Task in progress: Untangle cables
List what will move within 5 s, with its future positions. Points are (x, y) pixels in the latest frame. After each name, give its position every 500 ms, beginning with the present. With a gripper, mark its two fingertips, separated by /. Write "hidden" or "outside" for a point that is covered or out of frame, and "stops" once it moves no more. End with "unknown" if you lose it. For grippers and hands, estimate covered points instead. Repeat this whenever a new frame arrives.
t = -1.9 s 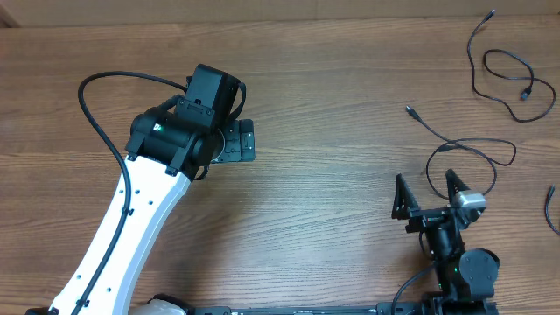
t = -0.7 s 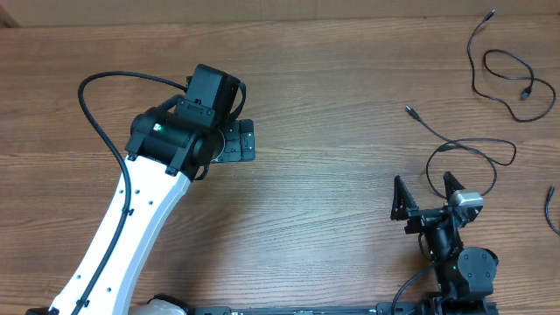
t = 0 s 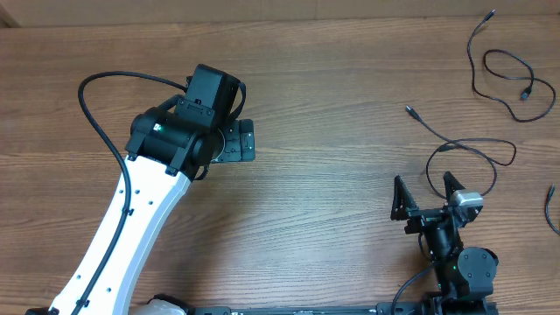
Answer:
robot's left gripper: (194, 144)/(244, 141) (121, 157)/(177, 138) (66, 221)/(127, 198) (65, 300)/(126, 278) outside outside outside outside outside/(107, 311) (111, 206)/(159, 194) (146, 184)/(187, 176)

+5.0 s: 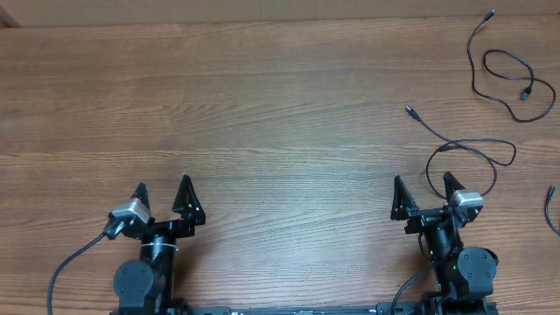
robot's left gripper: (146, 184)/(187, 176) (152, 187)/(195, 181) stops

